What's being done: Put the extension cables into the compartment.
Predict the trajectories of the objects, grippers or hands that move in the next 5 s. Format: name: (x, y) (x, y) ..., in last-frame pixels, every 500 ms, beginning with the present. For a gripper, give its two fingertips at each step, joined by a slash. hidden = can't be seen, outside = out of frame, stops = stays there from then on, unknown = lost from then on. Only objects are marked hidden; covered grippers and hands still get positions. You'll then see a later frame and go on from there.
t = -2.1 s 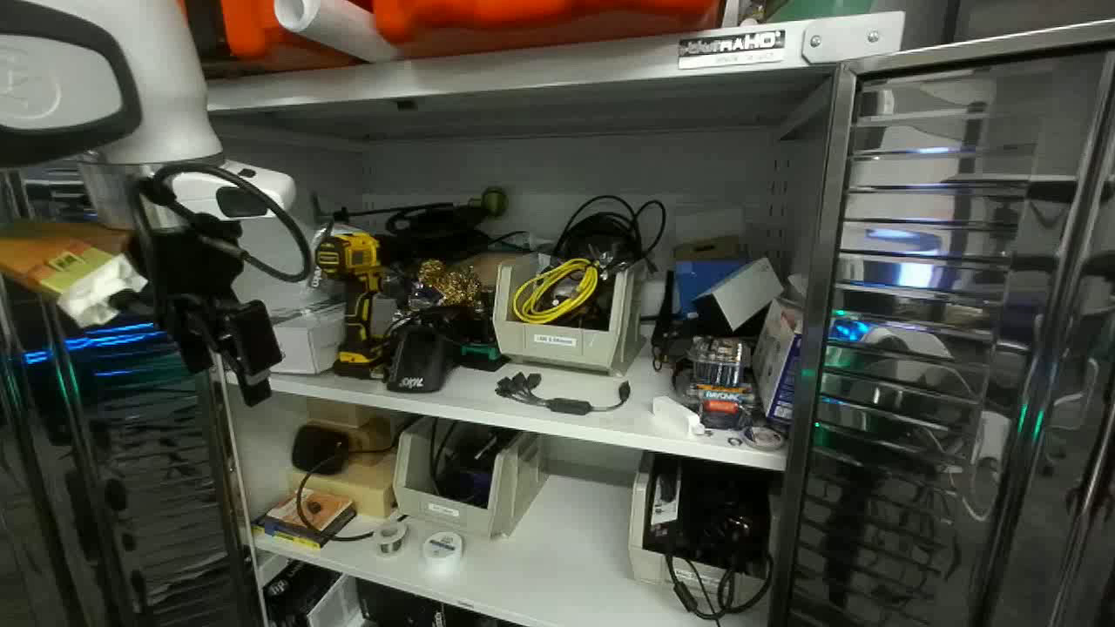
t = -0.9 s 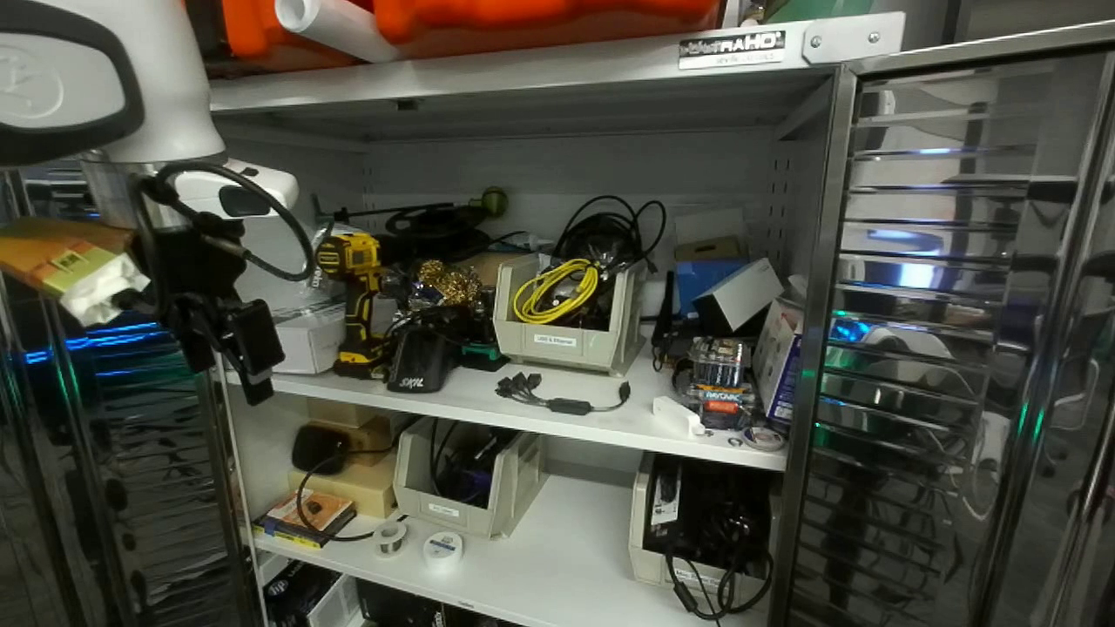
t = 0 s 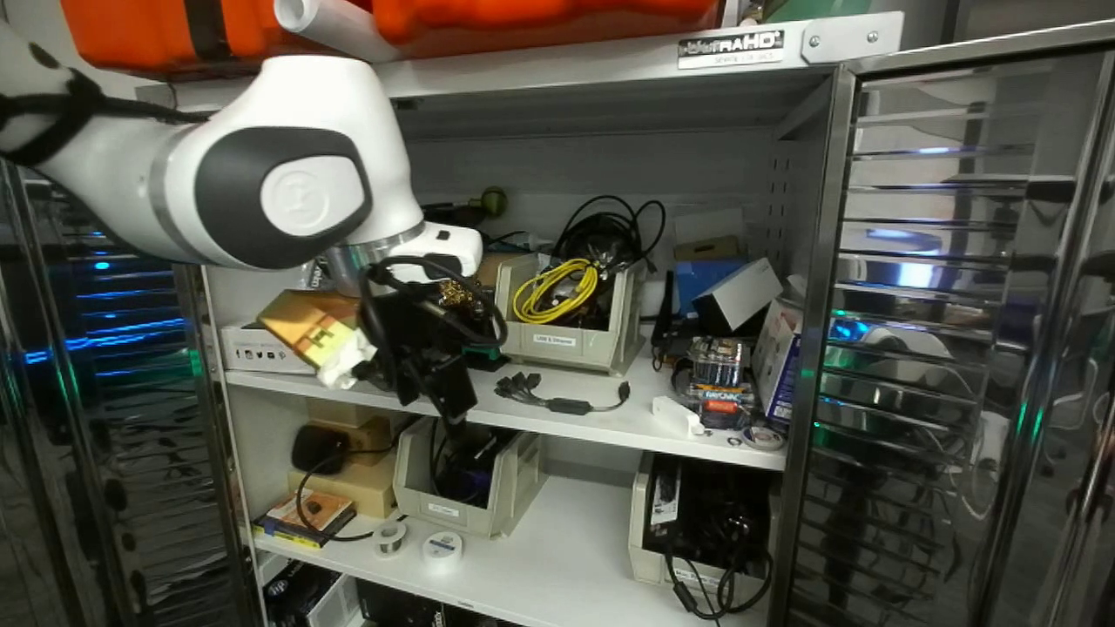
black multi-connector extension cable: (561, 397) (561, 397) (561, 397) (561, 397) (561, 397) (561, 397) (555, 399) (541, 401) (536, 385) (531, 369) (531, 315)
gripper: (455, 435)/(410, 403) (547, 409)/(509, 375) (577, 404)/(548, 370) (578, 405)/(555, 371) (573, 413)/(554, 380) (576, 424)/(558, 392) (573, 418)/(563, 400) (570, 417)/(563, 405) (559, 410)/(551, 400) (563, 372)/(552, 363) (551, 303)/(539, 293)

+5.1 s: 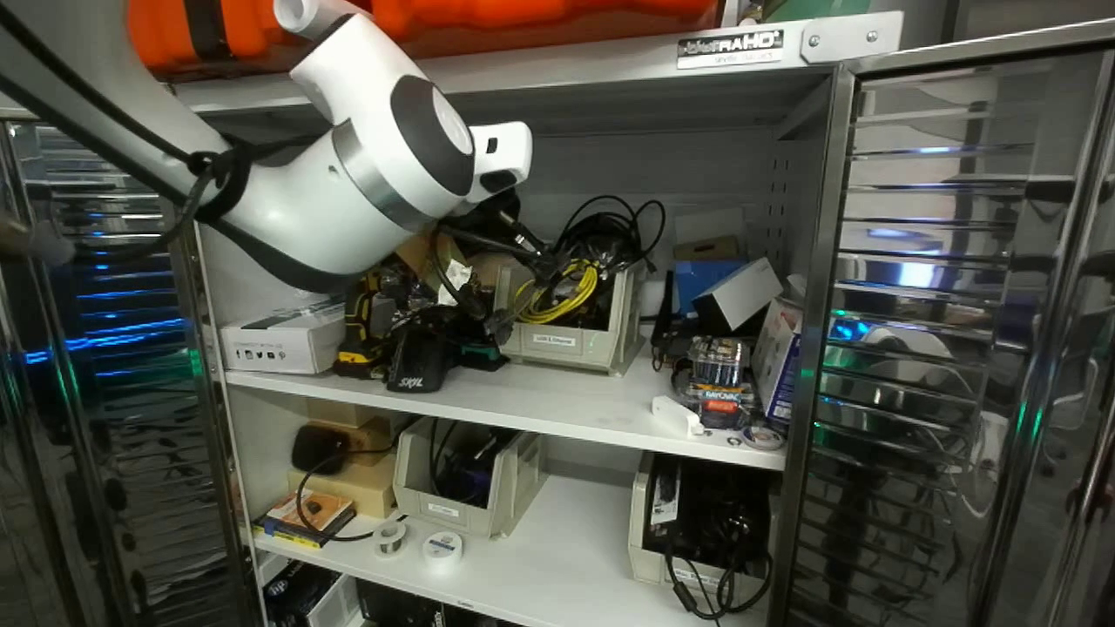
black multi-connector extension cable: (531, 296) (552, 253) (568, 256) (570, 280) (570, 293) (569, 290) stops
gripper: (555, 283)/(542, 273) (596, 245)/(581, 236) (598, 239)/(584, 229) (585, 254)/(572, 245) (586, 273)/(563, 257) (574, 265)/(537, 241) (543, 317)/(507, 289) (488, 392)/(454, 355) (381, 537)/(360, 482) (291, 551)/(281, 493) (334, 407)/(315, 357)

